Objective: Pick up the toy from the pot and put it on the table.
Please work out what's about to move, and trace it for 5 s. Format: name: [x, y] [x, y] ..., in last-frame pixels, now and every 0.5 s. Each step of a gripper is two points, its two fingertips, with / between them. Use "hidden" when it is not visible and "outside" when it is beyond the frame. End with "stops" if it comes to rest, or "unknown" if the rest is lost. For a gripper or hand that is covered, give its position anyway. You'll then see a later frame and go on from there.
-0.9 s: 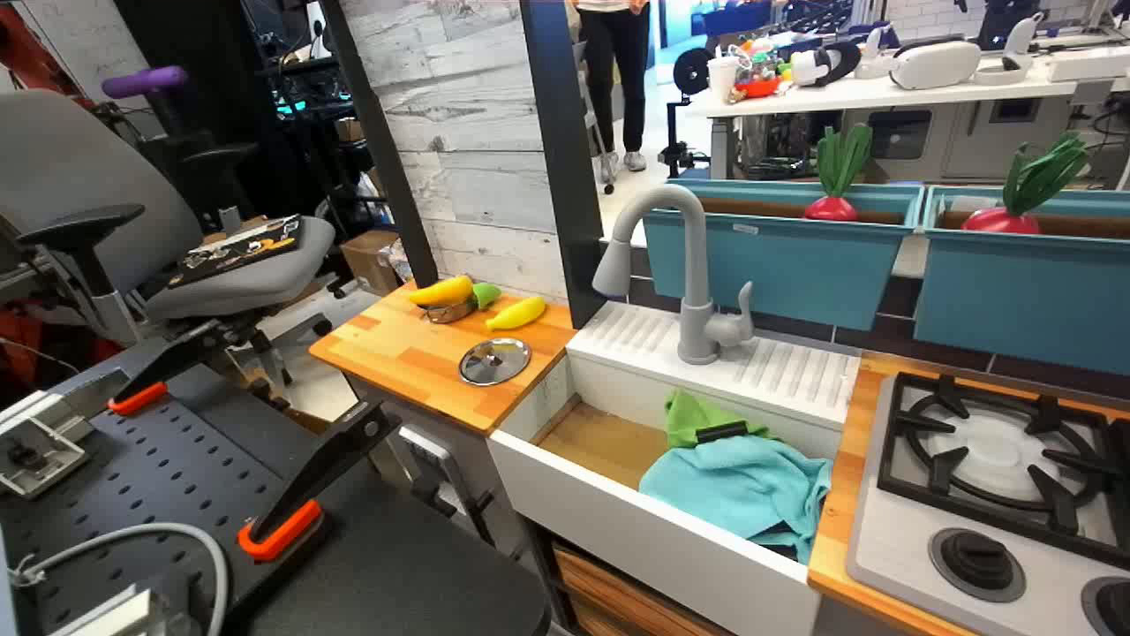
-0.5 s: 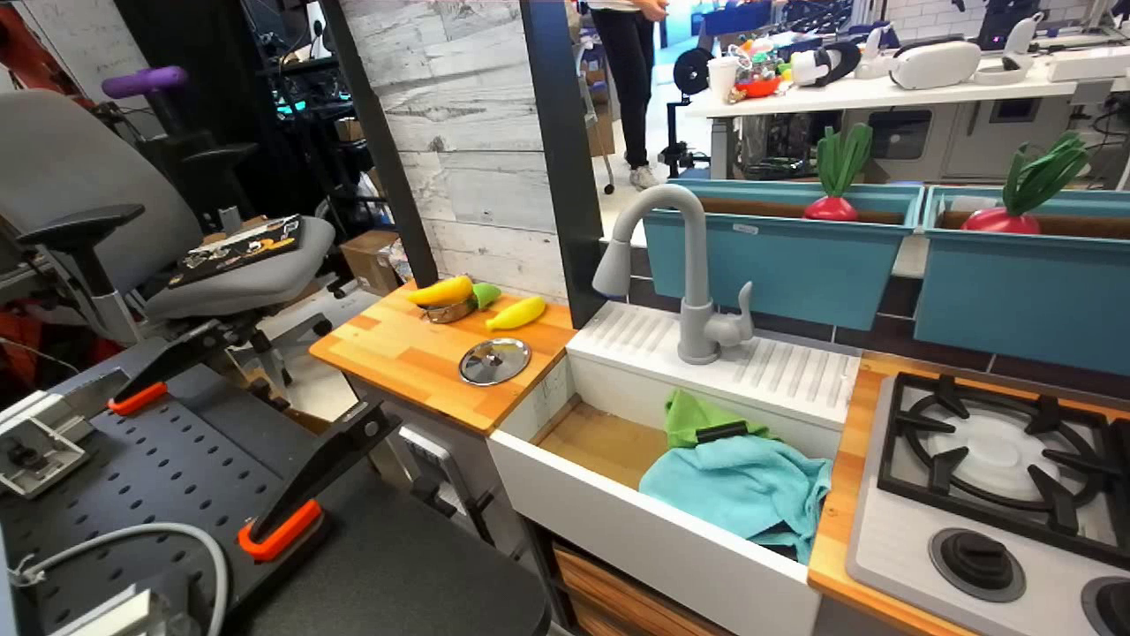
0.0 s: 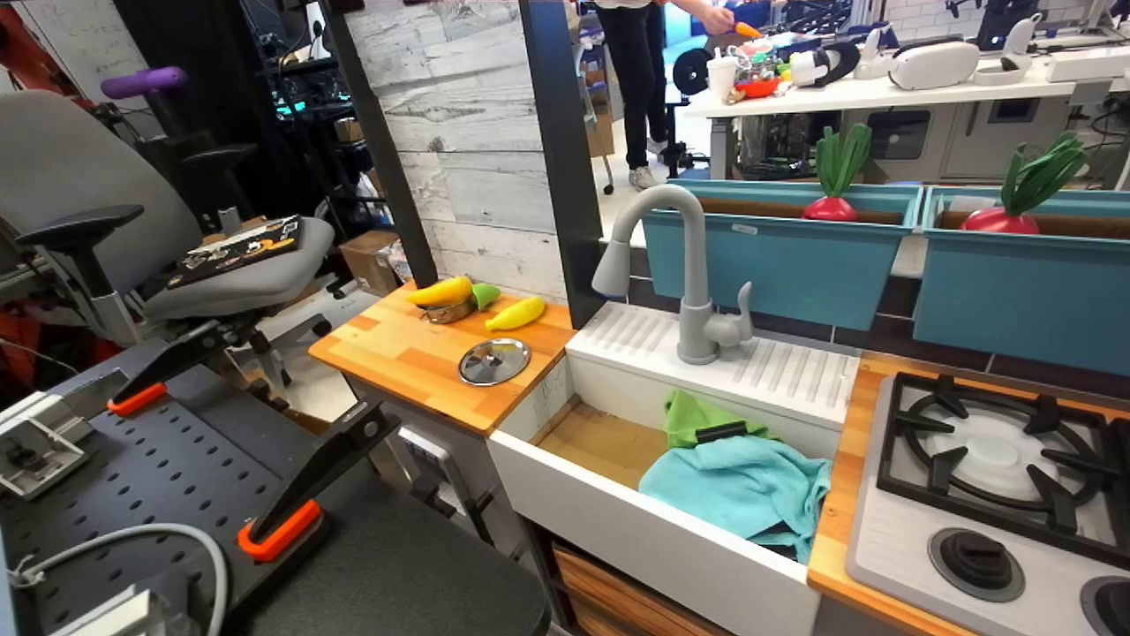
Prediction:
gripper: [427, 8]/[354, 18] [436, 165]/[392, 152] [434, 246]/[399, 228] [441, 266]/[406, 248] [447, 270]/[413, 254] [455, 286]/[422, 269] [460, 300]/[437, 289] [449, 302]/[443, 299] [428, 295]/[423, 294] [439, 278]/[434, 277] [473, 300]/[468, 297]

